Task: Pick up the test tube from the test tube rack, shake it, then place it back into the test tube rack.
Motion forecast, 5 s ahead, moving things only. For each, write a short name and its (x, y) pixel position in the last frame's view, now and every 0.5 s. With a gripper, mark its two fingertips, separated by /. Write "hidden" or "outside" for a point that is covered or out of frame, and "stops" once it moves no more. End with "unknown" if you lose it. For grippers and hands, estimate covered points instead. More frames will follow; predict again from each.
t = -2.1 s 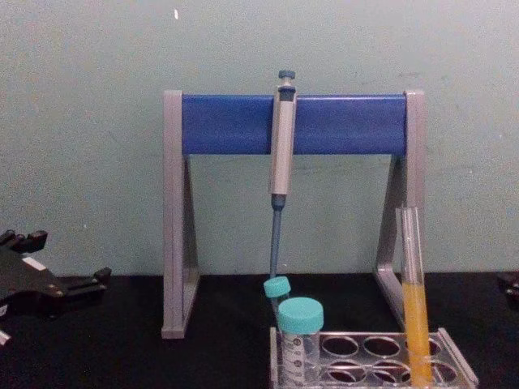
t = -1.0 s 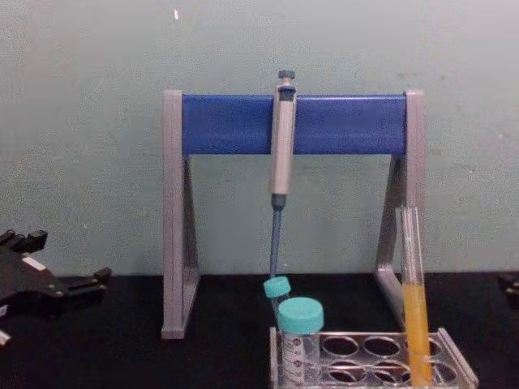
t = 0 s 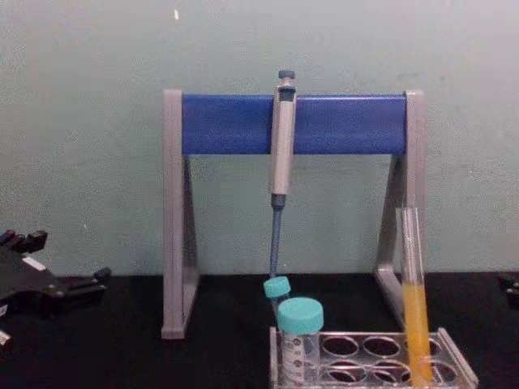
glass test tube with orange liquid: (415, 303) (415, 303) (415, 303) (415, 303) (415, 303) (415, 303) (415, 303) (415, 303) (423, 303) (420, 301) (426, 274)
robot's right gripper: (504, 278)/outside (503, 281)/outside (489, 300)/outside (438, 312)/(492, 283) (401, 305)/(454, 282) (383, 294)/(436, 275) (380, 294)/(433, 274) (388, 290)/(424, 277) (402, 285)/(415, 281) (399, 283)/(412, 278) (403, 278)/(416, 272)

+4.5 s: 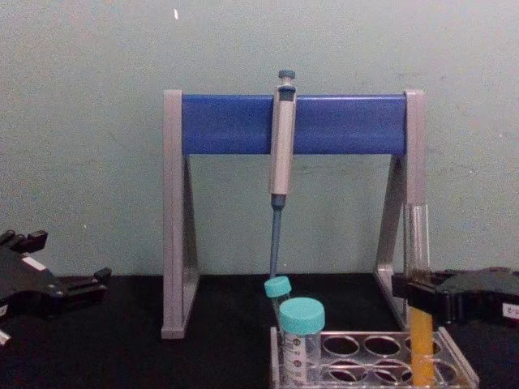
glass test tube with orange liquid: (420, 301) (426, 274) (433, 247) (422, 209) (392, 193) (379, 198) (374, 208) (368, 217) (403, 205) (432, 219) (403, 214)
robot's right gripper: (399, 283)/(412, 278) (403, 278)/(416, 272) (410, 243)/(424, 238) (408, 180)/(422, 175) (364, 172)/(377, 168) (394, 175)/(408, 171) (403, 203)/(417, 198) (347, 193)/(361, 189) (380, 181)/(394, 177) (420, 197)/(434, 192) (370, 204)/(383, 199)

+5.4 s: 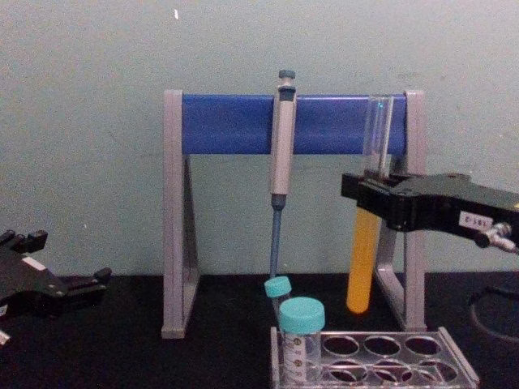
glass test tube with orange liquid: (369, 205) (419, 196) (444, 219) (392, 221) (373, 205) (391, 197) (396, 197) (402, 196) (415, 202) (427, 209) (435, 219)
robot's right gripper: (350, 182)/(364, 178) (401, 175)/(416, 172) (423, 197)/(438, 193) (364, 200)/(378, 196) (347, 180)/(362, 176) (384, 175)/(398, 172) (386, 174)/(400, 170) (384, 175)/(398, 172) (385, 178)/(399, 174) (403, 180)/(418, 176) (415, 200)/(430, 195)

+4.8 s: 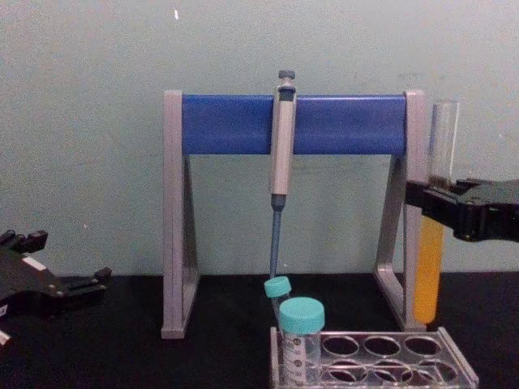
glass test tube with orange liquid: (435, 212) (435, 229) (437, 241) (437, 252) (432, 266) (427, 281) (425, 294) (426, 300) (427, 304) (424, 305) (419, 304)
robot's right gripper: (414, 192)/(429, 188) (415, 209)/(430, 204) (415, 220)/(430, 215) (416, 230)/(430, 225) (412, 243)/(426, 239) (406, 259)/(420, 254) (404, 276)/(418, 271) (406, 285)/(420, 280) (406, 288)/(421, 283) (401, 288)/(423, 280) (386, 293)/(436, 275)

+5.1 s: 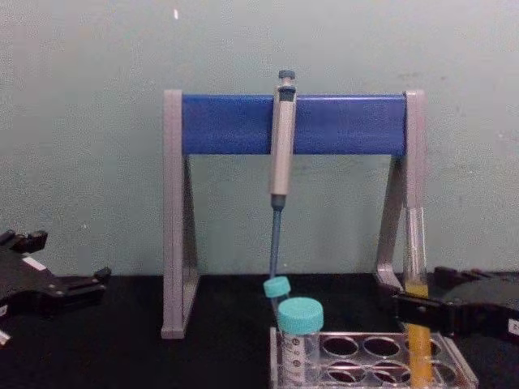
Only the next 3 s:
robot's right gripper: (384, 294)/(438, 275) (399, 299)/(458, 278) (456, 288)/outside (475, 327)/outside (473, 350)/outside stops

